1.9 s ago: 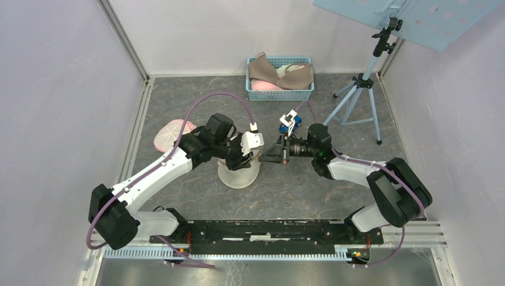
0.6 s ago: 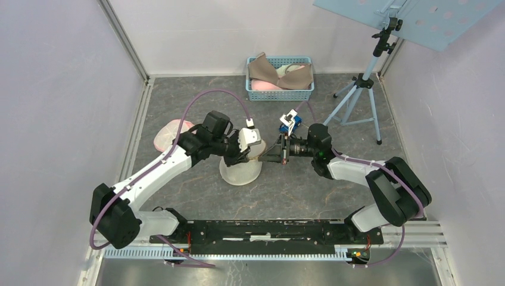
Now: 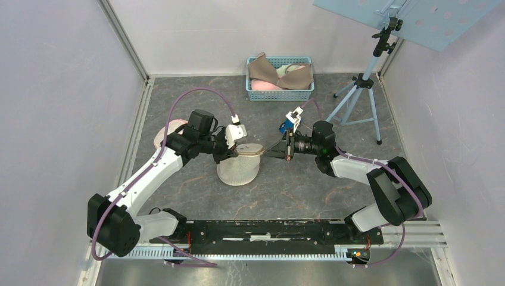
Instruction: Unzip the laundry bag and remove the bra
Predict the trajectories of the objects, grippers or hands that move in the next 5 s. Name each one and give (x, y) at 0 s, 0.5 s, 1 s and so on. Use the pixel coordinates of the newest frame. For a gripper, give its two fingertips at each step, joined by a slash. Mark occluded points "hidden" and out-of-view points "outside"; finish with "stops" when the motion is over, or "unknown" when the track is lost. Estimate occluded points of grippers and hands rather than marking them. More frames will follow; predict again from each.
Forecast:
robot's left gripper: (237, 153)/(237, 154) (243, 149)/(245, 159) (243, 158)/(243, 158) (237, 154)/(239, 159) (247, 153)/(251, 164) (247, 162)/(247, 162) (238, 155)/(238, 157) (245, 149)/(248, 160) (249, 157)/(249, 157) (243, 153)/(245, 159) (251, 152)/(254, 160)

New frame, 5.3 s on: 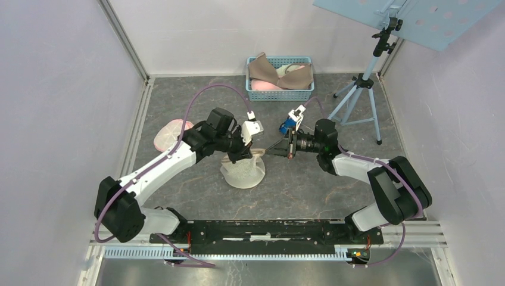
cream mesh laundry bag: (243, 168) (244, 167) (243, 161) (241, 164) (243, 163) (249, 155) (248, 155) (247, 154) stops
robot's left gripper: (252, 156)/(252, 156) (249, 155)/(251, 160) (228, 145)/(234, 157) (217, 165)/(221, 176) (234, 180)/(235, 190) (250, 162)/(254, 172) (245, 160)/(249, 172) (253, 167)/(256, 178) (254, 165)/(254, 165) (259, 161)/(259, 161) (242, 130)/(242, 130)
robot's right gripper: (266, 151)/(266, 151) (265, 145)/(265, 145) (250, 134)/(250, 134) (240, 135)/(242, 130) (261, 125)/(265, 117) (277, 158)/(281, 153) (272, 161)/(276, 157) (267, 167)/(271, 163) (268, 166)/(273, 163) (268, 163)/(273, 159) (273, 146)/(278, 142)

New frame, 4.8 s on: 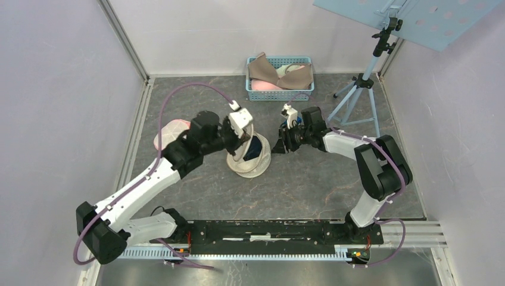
cream mesh laundry bag: (249, 152) (246, 150) (243, 147) stops
navy lace bra: (252, 150) (250, 151) (249, 151) (249, 151) (249, 151) (249, 152) (249, 152) (250, 152) (249, 149) (249, 145) (251, 140)
robot's left gripper: (251, 137)/(251, 137) (236, 125)/(236, 125) (218, 113)/(218, 113) (198, 116)/(203, 116) (230, 134)/(235, 138) (252, 149)/(257, 153) (255, 150)/(261, 153) (258, 150)/(260, 151) (243, 131)/(243, 131) (235, 124)/(235, 124) (237, 104)/(237, 104)
robot's right gripper: (272, 151)/(277, 148) (269, 145)/(275, 140) (259, 146)/(268, 139) (262, 151)/(270, 145) (274, 141)/(280, 137) (273, 160)/(279, 157) (266, 163)/(271, 160) (268, 162)/(268, 162) (269, 161)/(269, 161) stops

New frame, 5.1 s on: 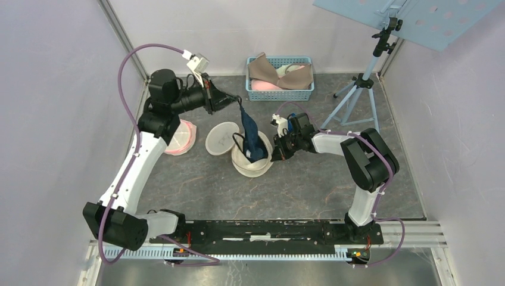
navy lace bra: (252, 139) (236, 113) (236, 100) (245, 101) (243, 100) (250, 105) (257, 109) (260, 120) (261, 136) (257, 155) (254, 174)
robot's left gripper: (238, 97)/(238, 97) (236, 65)/(236, 65) (231, 44)/(231, 44) (232, 47)/(232, 47) (232, 50)/(232, 50) (234, 54)/(234, 54) (221, 72)/(221, 72) (211, 90)/(225, 101) (227, 97)/(233, 121) (231, 111)/(231, 140) (236, 129)/(232, 158)
robot's right gripper: (272, 159)/(272, 159) (272, 159)/(272, 159) (272, 159)/(274, 157) (273, 152)/(281, 141) (269, 132)/(277, 113) (269, 115)/(270, 111) (272, 104)/(272, 104) (270, 107)/(270, 107) (266, 115)/(266, 115) (255, 136)/(255, 136) (254, 169)/(254, 169)

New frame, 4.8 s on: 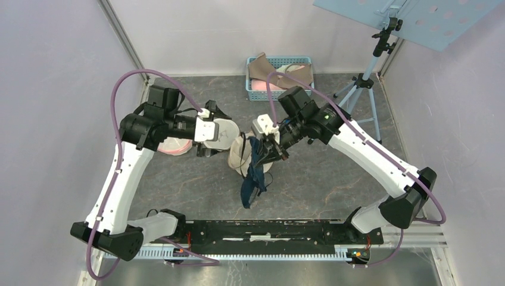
navy lace bra: (253, 171) (256, 178) (254, 194) (249, 189) (253, 180) (250, 159) (250, 147) (256, 147) (254, 146) (249, 144) (245, 142)
robot's left gripper: (232, 120)/(229, 149) (246, 143)/(240, 170) (251, 144)/(243, 172) (251, 165)/(246, 177) (239, 156)/(239, 156) (234, 130)/(234, 130) (243, 134)/(243, 134) (246, 138)/(246, 138) (241, 131)/(241, 131) (236, 124)/(236, 124) (237, 113)/(237, 113)
robot's right gripper: (253, 165)/(253, 165) (251, 171)/(251, 171) (249, 181)/(249, 181) (249, 183)/(249, 183) (259, 172)/(259, 172) (259, 155)/(259, 155) (257, 146)/(257, 143) (269, 150)/(270, 131) (278, 163)/(284, 135) (276, 178)/(281, 154) (276, 179)/(282, 157)

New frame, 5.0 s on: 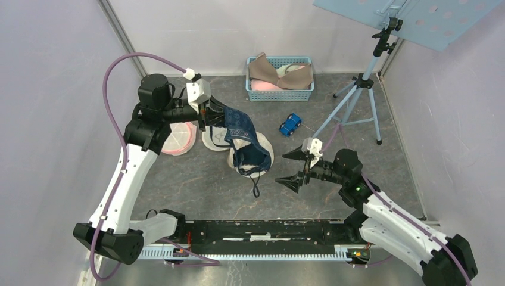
navy lace bra: (245, 142) (246, 135) (246, 136) (259, 140) (269, 137) (271, 130) (273, 126) (274, 121) (273, 118) (275, 113) (274, 108)
robot's left gripper: (237, 112)/(237, 112) (238, 107)/(238, 107) (230, 116)/(230, 116) (231, 140)/(234, 148) (239, 141)/(247, 157) (251, 141)/(264, 157) (254, 137)/(273, 151) (267, 130)/(288, 144) (255, 116)/(275, 126) (240, 112)/(245, 114) (242, 105)/(242, 105)
robot's right gripper: (275, 179)/(282, 156) (263, 161)/(269, 145) (274, 129)/(274, 129) (278, 114)/(278, 114) (281, 108)/(281, 108) (286, 106)/(286, 106) (291, 106)/(291, 106) (288, 108)/(288, 108) (288, 107)/(288, 107) (296, 106)/(296, 106) (295, 111)/(295, 111)

